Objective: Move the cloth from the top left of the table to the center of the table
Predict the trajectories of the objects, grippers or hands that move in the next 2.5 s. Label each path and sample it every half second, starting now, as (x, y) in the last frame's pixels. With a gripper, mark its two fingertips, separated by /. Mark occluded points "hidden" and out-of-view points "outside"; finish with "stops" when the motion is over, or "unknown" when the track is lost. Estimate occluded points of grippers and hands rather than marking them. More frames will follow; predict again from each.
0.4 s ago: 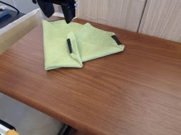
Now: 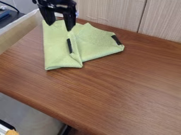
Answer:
light green cloth: (77, 43) (77, 43) (77, 44) (81, 51) (87, 62) (90, 71)
black robot gripper: (51, 25)/(69, 31) (55, 38)/(72, 44) (57, 46)/(74, 51) (61, 54)/(78, 61) (65, 66)/(81, 75) (67, 76)/(83, 87)

